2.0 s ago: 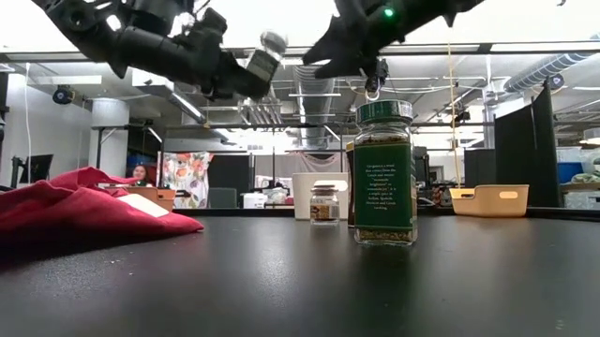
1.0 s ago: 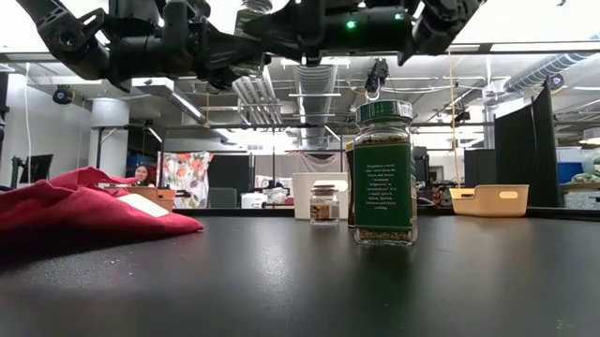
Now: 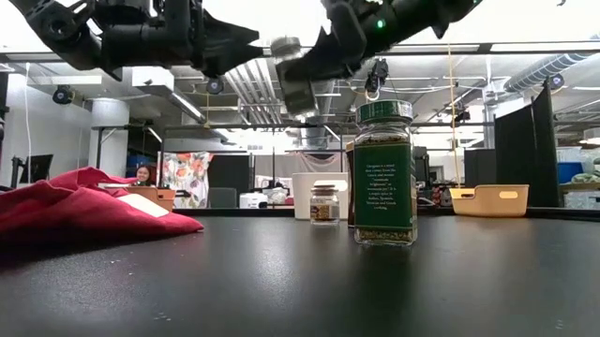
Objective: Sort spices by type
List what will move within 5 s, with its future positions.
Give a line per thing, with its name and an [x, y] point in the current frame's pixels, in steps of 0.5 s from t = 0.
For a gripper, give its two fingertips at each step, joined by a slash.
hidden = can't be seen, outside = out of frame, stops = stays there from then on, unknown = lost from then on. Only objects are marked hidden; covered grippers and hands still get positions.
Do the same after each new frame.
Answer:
glass spice jar with silver lid: [294, 79] [288, 90] [291, 100] [290, 96] [280, 102] [269, 112] [201, 129] [180, 144] [164, 158] [155, 169] [154, 177]
left gripper: [259, 36]/[263, 51] [273, 36]/[274, 52] [288, 50]/[283, 63] [292, 62]/[286, 72] [287, 77]/[281, 84] [280, 92]/[275, 95] [209, 106]/[198, 110] [187, 122]/[173, 126] [169, 138]/[154, 140] [162, 150]/[144, 152] [165, 160]/[145, 161]
right gripper: [284, 74]/[289, 77] [276, 89]/[282, 91] [278, 101]/[283, 102] [275, 95]/[281, 97] [279, 96]/[290, 98] [285, 98]/[302, 101] [309, 119]/[318, 121] [316, 125]/[321, 127] [319, 125]/[324, 127] [322, 124]/[326, 126] [335, 111]/[340, 113]

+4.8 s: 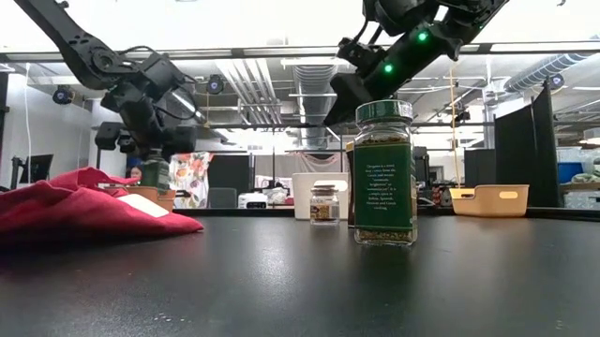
glass spice jar with silver lid: [155, 175] [154, 179] [156, 183] [157, 187] stops
left gripper: [165, 157]/[145, 159] [166, 163]/[144, 164] [169, 166]/[144, 168] [172, 170]/[144, 173] [174, 168]/[146, 172] [174, 157]/[153, 162] [174, 145]/[159, 152] [182, 134]/[174, 140] [197, 117]/[191, 120] [195, 95]/[192, 97] [184, 88]/[180, 91]
right gripper: [323, 124]/[328, 125] [352, 92]/[357, 95] [354, 90]/[358, 93] [355, 89]/[359, 92] [355, 88]/[360, 91] [355, 88]/[360, 91] [355, 88]/[360, 91] [355, 88]/[360, 91] [358, 87]/[364, 92] [364, 94]/[368, 101] [366, 137]/[350, 137]

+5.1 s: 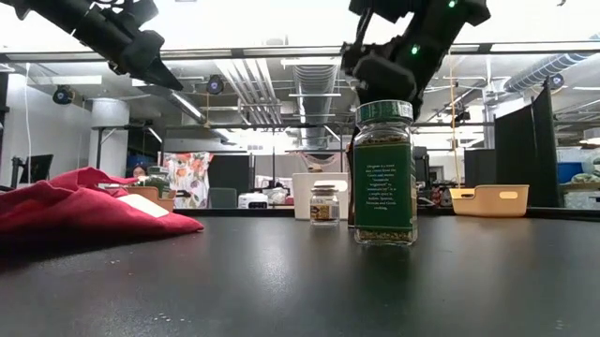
brown spice bottle with yellow cap: [362, 184] [362, 184] [366, 167] [389, 114] [422, 125] [444, 142] [444, 148] [445, 153] [450, 158] [457, 161] [469, 164]
left gripper: [184, 88]/[180, 91] [184, 96]/[180, 99] [185, 98]/[181, 101] [188, 92]/[184, 95] [188, 91]/[185, 94] [189, 91]/[185, 93] [190, 90]/[186, 92] [190, 88]/[187, 91] [191, 83]/[187, 85] [192, 78]/[188, 80] [193, 73]/[190, 76]
right gripper: [367, 150]/[347, 152] [373, 152]/[351, 152] [377, 134]/[353, 134] [402, 89]/[374, 90] [435, 110]/[413, 110] [456, 126]/[432, 129] [457, 133]/[433, 136] [458, 140]/[435, 142] [461, 143]/[438, 146] [464, 145]/[443, 150] [469, 146]/[451, 154]

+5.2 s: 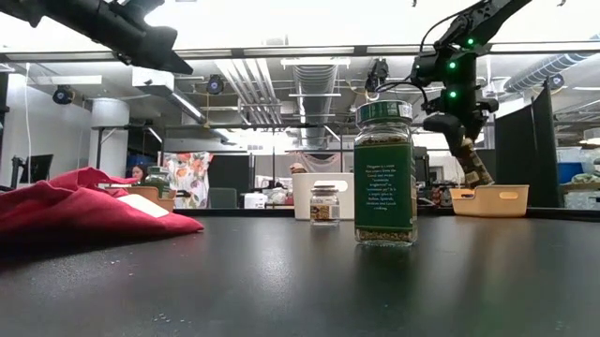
brown spice bottle with yellow cap: [473, 165] [441, 157] [442, 135] [450, 143] [457, 152] [464, 159] [467, 162] [470, 165] [465, 172] [464, 178] [465, 180]
left gripper: [194, 71]/[190, 74] [195, 70]/[191, 73] [198, 66]/[194, 69] [198, 64]/[194, 67] [198, 62]/[195, 65] [200, 59]/[196, 62] [205, 48]/[201, 51] [210, 37]/[206, 41] stops
right gripper: [472, 146]/[455, 155] [450, 140]/[430, 145] [459, 123]/[433, 122] [463, 129]/[438, 131] [467, 135]/[443, 140] [471, 141]/[448, 148] [472, 143]/[449, 151] [472, 145]/[451, 154] [470, 153]/[450, 162] [468, 160]/[449, 169] [470, 162]/[450, 172]

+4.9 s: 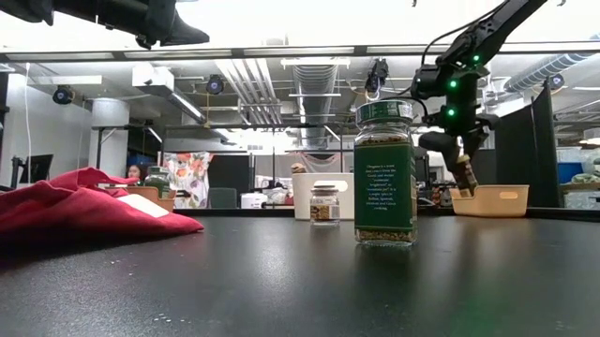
left gripper: [210, 37]/[206, 41] [210, 37]/[206, 41] [210, 37]/[206, 41] [210, 37]/[206, 41] [210, 37]/[206, 41] [210, 38]/[206, 41] [210, 40]/[206, 43] [212, 45]/[208, 49] [216, 50]/[211, 55] [230, 23]/[226, 30] [277, 28]/[272, 36]
right gripper: [470, 162]/[450, 171] [471, 164]/[450, 174] [472, 165]/[451, 175] [471, 165]/[449, 173] [468, 163]/[447, 169] [465, 159]/[448, 163] [454, 154]/[450, 156] [424, 138]/[421, 140] [378, 110]/[380, 112] [366, 102]/[370, 104] [371, 101]/[375, 102]

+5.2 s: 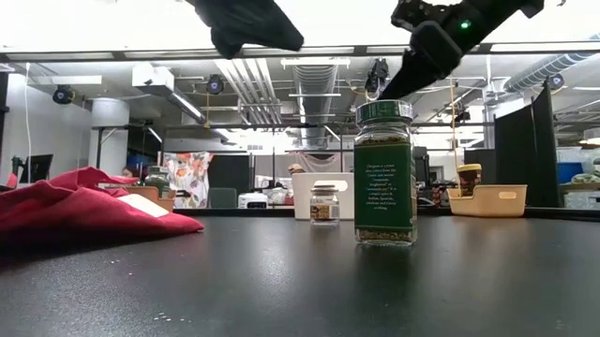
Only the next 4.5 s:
oregano jar with green label and lid: [385, 173] [385, 173] [385, 173] [385, 173] [358, 156] [323, 138] [258, 118] [193, 98] [170, 105] [159, 119]
left gripper: [304, 40]/[298, 49] [364, 75]/[348, 96] [411, 67]/[372, 100] [431, 128]/[377, 140] [397, 112]/[347, 119] [355, 97]/[311, 99] [284, 88]/[246, 87] [212, 79]/[182, 75] [186, 89]/[159, 86] [173, 104]/[149, 101]
right gripper: [376, 100]/[380, 102] [394, 93]/[397, 95] [398, 93]/[402, 96] [404, 87]/[408, 91] [401, 85]/[405, 90] [397, 85]/[401, 89] [391, 88]/[395, 92] [386, 91]/[389, 95] [386, 100]/[390, 104] [387, 104]/[391, 109]

